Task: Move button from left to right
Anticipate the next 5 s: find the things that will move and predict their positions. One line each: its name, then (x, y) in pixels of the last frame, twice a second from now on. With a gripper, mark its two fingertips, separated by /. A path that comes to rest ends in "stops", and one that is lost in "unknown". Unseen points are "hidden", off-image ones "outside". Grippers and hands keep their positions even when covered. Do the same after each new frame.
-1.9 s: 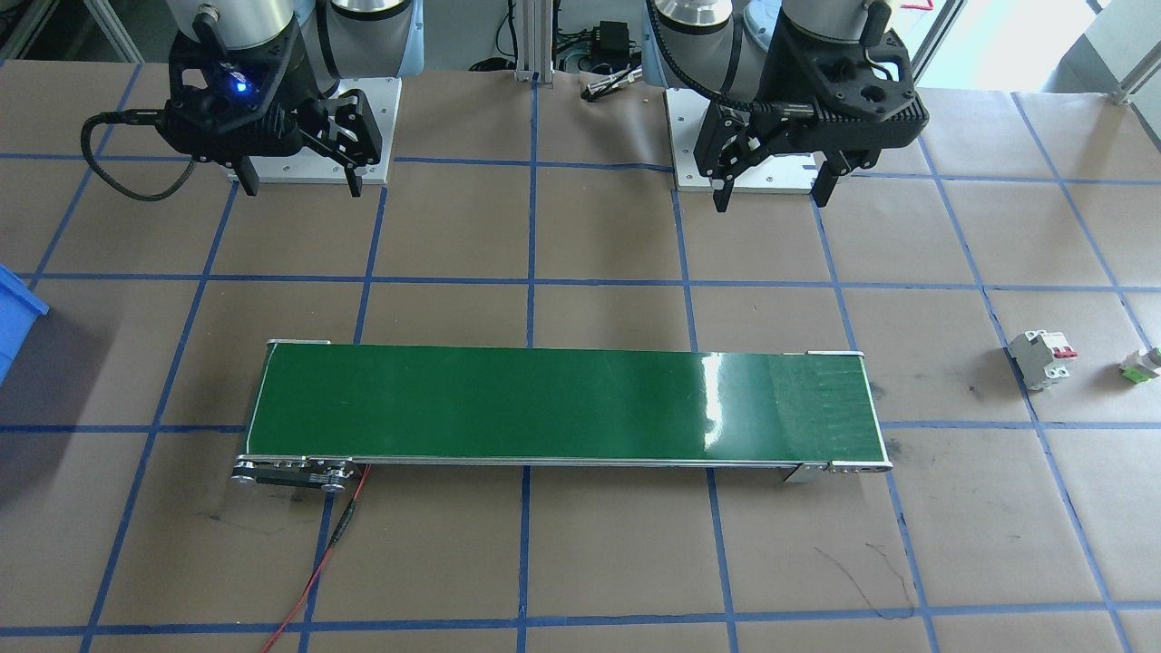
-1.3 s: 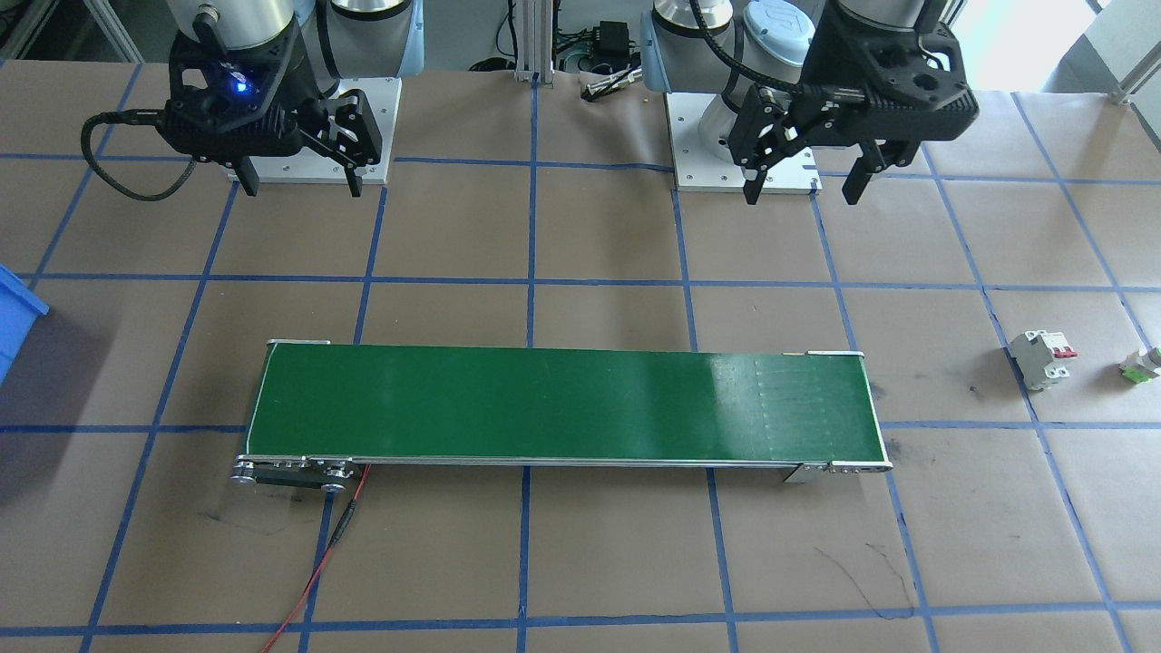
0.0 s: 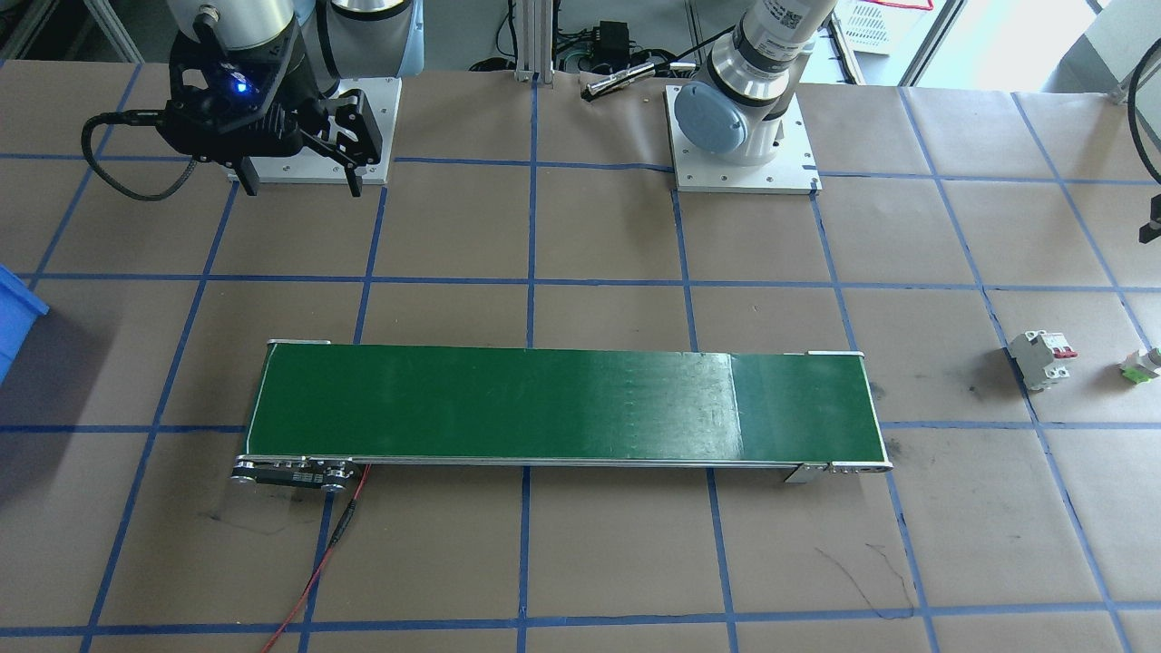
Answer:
green push button with white base: (1141, 366) (1141, 366) (1141, 366) (1141, 366) (1141, 366) (1143, 367) (1144, 368) (1145, 368) hidden (1130, 354) (1075, 351)
right gripper: (1143, 241)/(1159, 245) (1140, 272)/(1159, 283) (1137, 302)/(1159, 322) (1135, 328)/(1159, 355) (1134, 342)/(1159, 374) (1140, 347)/(1159, 373) (1145, 352)/(1159, 372) (1148, 355)/(1159, 372) outside (1130, 337)/(1152, 355) (1074, 336)/(1095, 355)

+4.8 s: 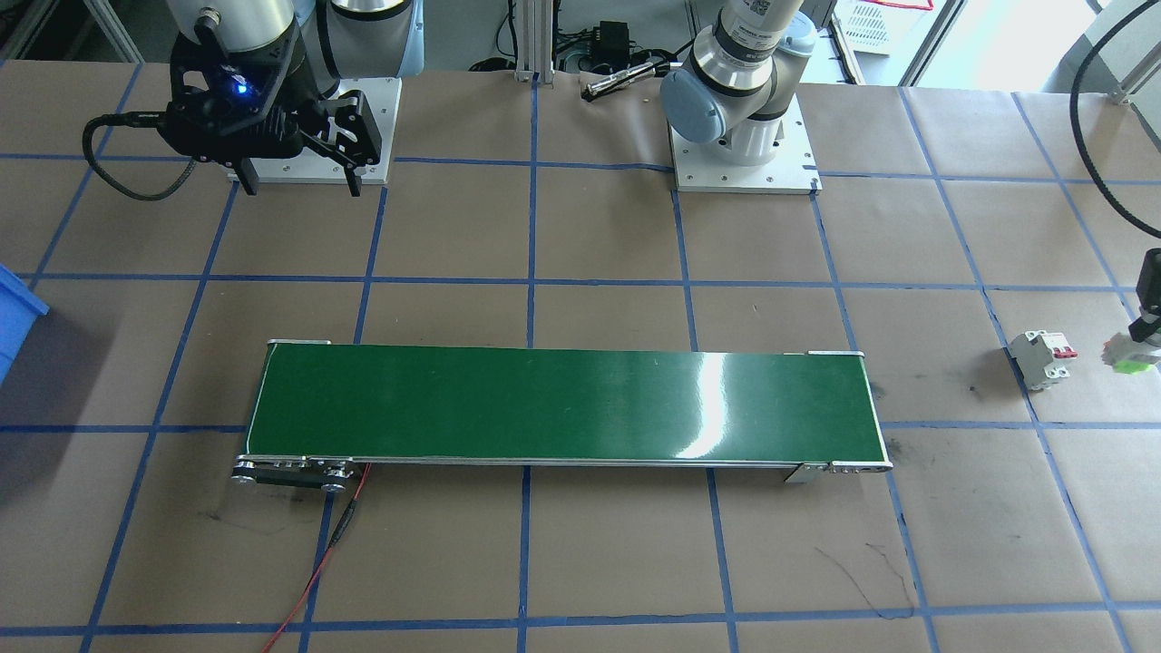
green push button with white base: (1130, 354) (1020, 349) (910, 345) (847, 352) (820, 367) (794, 383) (779, 387) (765, 390) (744, 392) (691, 390) (638, 389)
left gripper: (250, 194)/(356, 196) (250, 194)/(356, 196) (250, 194)/(356, 196) (251, 193)/(356, 195) (253, 191)/(358, 193) (256, 189)/(359, 191) (257, 193)/(360, 195) (258, 199)/(360, 199) (259, 215)/(360, 214) (257, 272)/(356, 267) (255, 329)/(351, 321)
right gripper: (1130, 337)/(1152, 355) (1018, 335)/(1039, 354) (905, 333)/(926, 353) (842, 340)/(860, 360) (816, 355)/(831, 374) (790, 370)/(802, 388) (782, 368)/(796, 398) (777, 363)/(794, 407) (768, 354)/(792, 407) (744, 326)/(790, 376) (721, 299)/(789, 345)

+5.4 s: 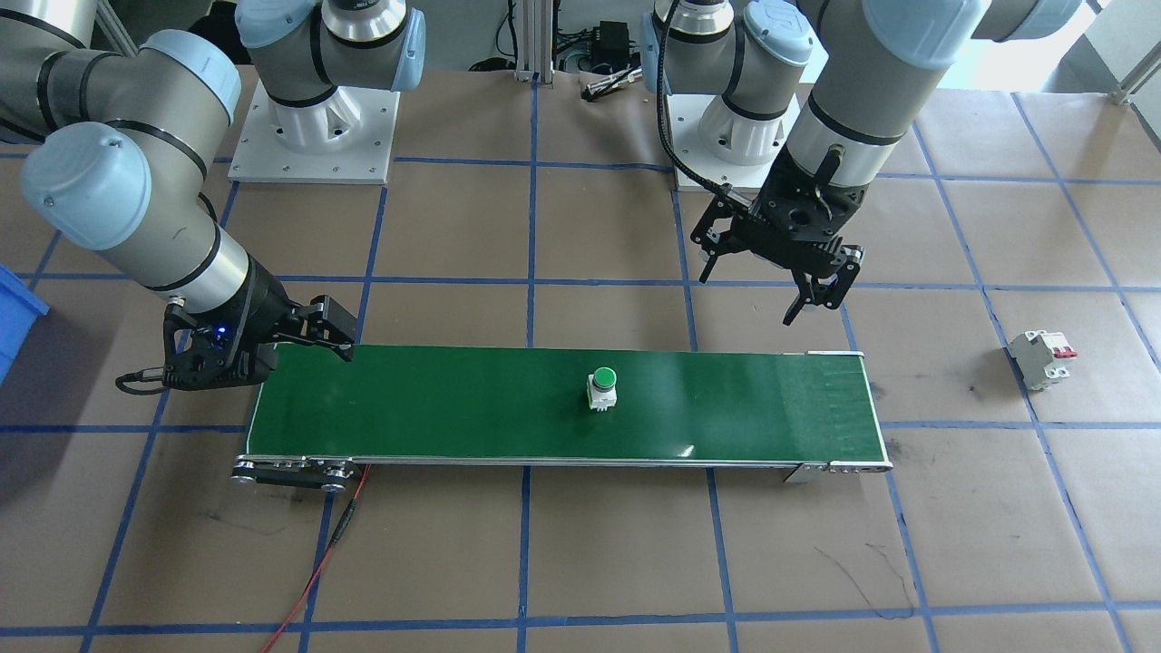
green push button with white base: (600, 388) (546, 387) (491, 387) (437, 387) (385, 388) (277, 383) (134, 374) hidden hidden hidden hidden
left gripper: (254, 370)/(348, 359) (287, 377)/(380, 367) (319, 385)/(412, 375) (343, 391)/(424, 383) (349, 394)/(393, 391) (264, 392)/(295, 388) (122, 385)/(156, 378) outside outside outside outside
right gripper: (704, 279)/(787, 323) (735, 254)/(827, 279) (766, 229)/(866, 235) (789, 204)/(894, 197) (793, 178)/(900, 171) stops

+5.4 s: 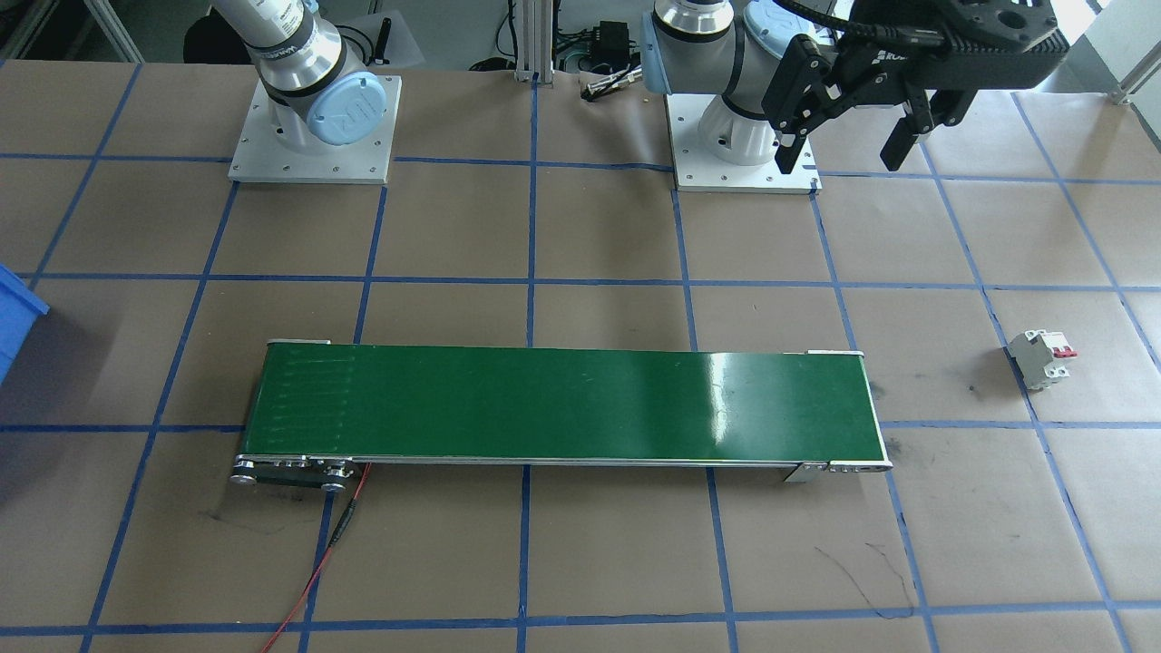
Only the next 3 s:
left gripper: outside outside (14, 226)/(114, 181) (73, 241)/(182, 212) (128, 256)/(246, 241) (160, 274)/(276, 259) (180, 285)/(294, 270)

